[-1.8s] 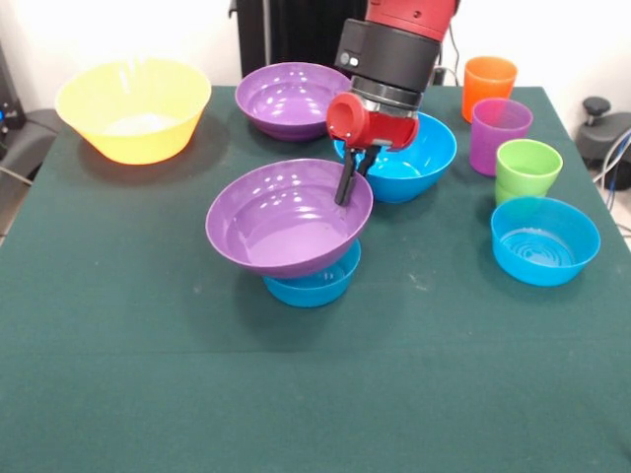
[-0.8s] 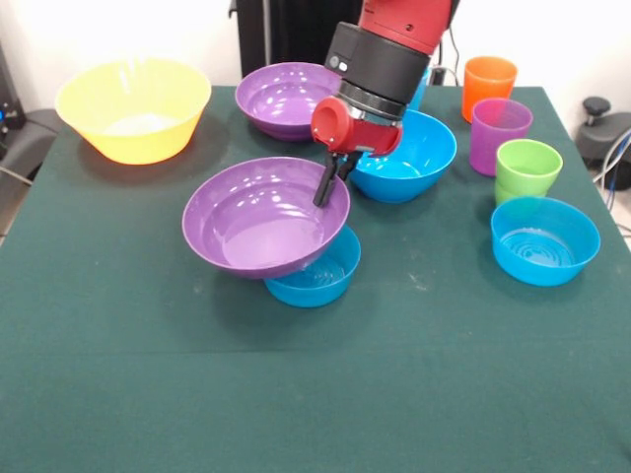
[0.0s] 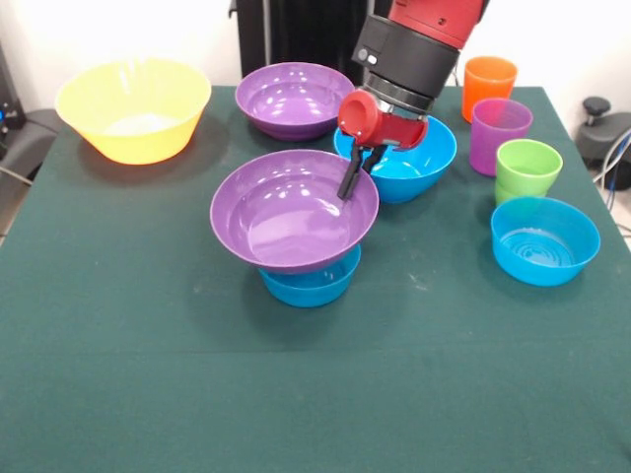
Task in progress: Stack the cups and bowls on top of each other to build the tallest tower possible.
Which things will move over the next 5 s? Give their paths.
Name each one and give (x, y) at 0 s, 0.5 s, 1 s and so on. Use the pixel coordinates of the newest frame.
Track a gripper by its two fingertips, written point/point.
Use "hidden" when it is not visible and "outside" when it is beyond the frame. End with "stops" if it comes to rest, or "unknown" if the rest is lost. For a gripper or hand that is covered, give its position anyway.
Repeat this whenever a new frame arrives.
wide purple bowl: (294, 211) (292, 211) (291, 212) (291, 217) (297, 224) (301, 228) (301, 231) (302, 233) (301, 232) (297, 229) (295, 224)
gripper: (352, 196)/(352, 196) (351, 195)/(351, 195) (348, 198)/(348, 198) (351, 204)/(351, 204) (358, 212)/(358, 212) (359, 215)/(359, 215) (360, 220)/(360, 220) (360, 222)/(360, 222) (359, 221)/(359, 221) (356, 215)/(356, 215) (353, 211)/(353, 211)

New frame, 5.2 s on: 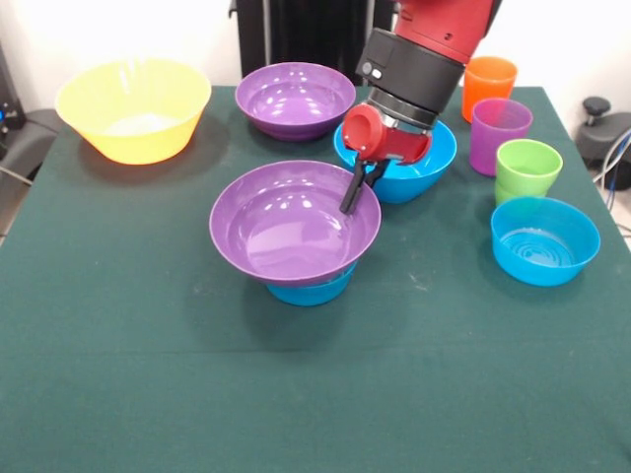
wide purple bowl: (295, 223) (296, 223) (297, 223) (297, 223) (304, 225) (304, 225) (304, 225) (304, 225) (308, 221) stops
gripper: (354, 210)/(354, 210) (357, 210)/(357, 210) (356, 210)/(356, 210) (356, 210)/(356, 210) (364, 211)/(349, 210) (369, 211)/(348, 210) (370, 210)/(348, 209) (373, 204)/(351, 202) (376, 195)/(353, 192) (385, 194)/(362, 192) (400, 195)/(378, 192)

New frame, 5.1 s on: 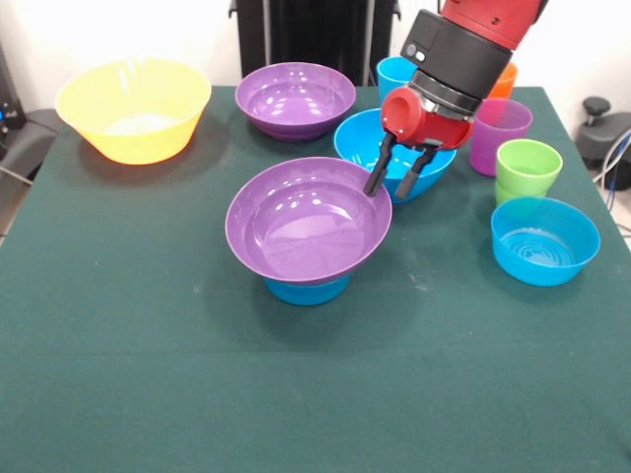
gripper: (401, 195)/(378, 192) (403, 194)/(380, 192) (400, 195)/(377, 192) (388, 203)/(364, 201) (386, 209)/(361, 209) (392, 210)/(367, 210) (392, 210)/(366, 210) (395, 203)/(369, 202) (414, 193)/(389, 192) (421, 185)/(397, 184) (421, 175)/(396, 172)

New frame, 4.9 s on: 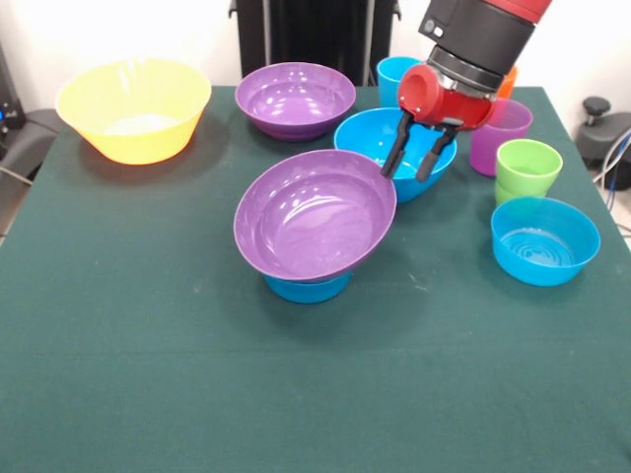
gripper: (421, 177)/(396, 174) (418, 167)/(393, 163) (416, 166)/(391, 162) (414, 167)/(389, 163) (395, 172)/(370, 169) (358, 188)/(331, 185) (346, 198)/(318, 196) (345, 201)/(318, 199) (345, 201)/(319, 200) (348, 202)/(322, 201) (347, 207)/(322, 207)

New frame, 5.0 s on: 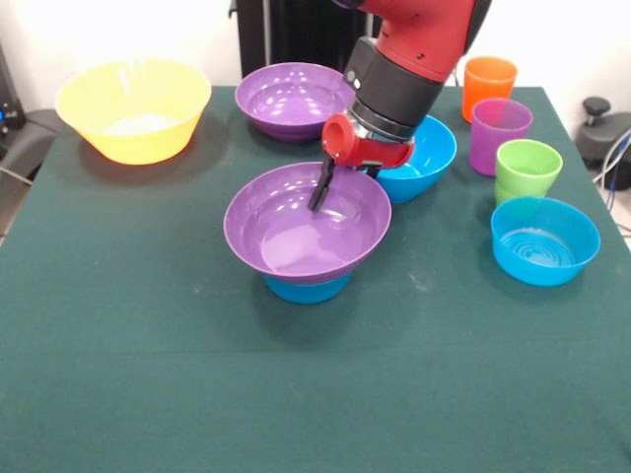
gripper: (347, 208)/(322, 207) (344, 213)/(320, 213) (349, 215)/(323, 214) (362, 211)/(335, 209) (369, 211)/(342, 210) (369, 213)/(343, 212) (367, 226)/(341, 226) (365, 230)/(339, 230) (365, 233)/(338, 233) (364, 232)/(336, 232) (372, 229)/(345, 229)

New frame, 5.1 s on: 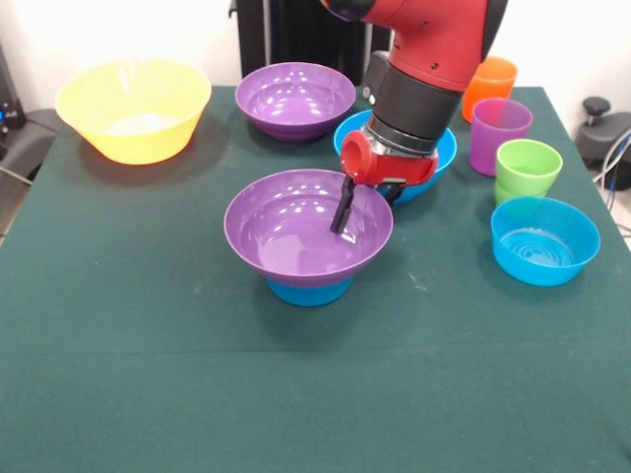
gripper: (373, 228)/(346, 229) (383, 221)/(356, 222) (393, 210)/(367, 211) (404, 204)/(379, 204) (400, 190)/(376, 189) (405, 172)/(379, 169) (405, 133)/(375, 128) (406, 114)/(369, 108) (450, 127)/(409, 126) (488, 163)/(449, 165) (491, 182)/(453, 188)

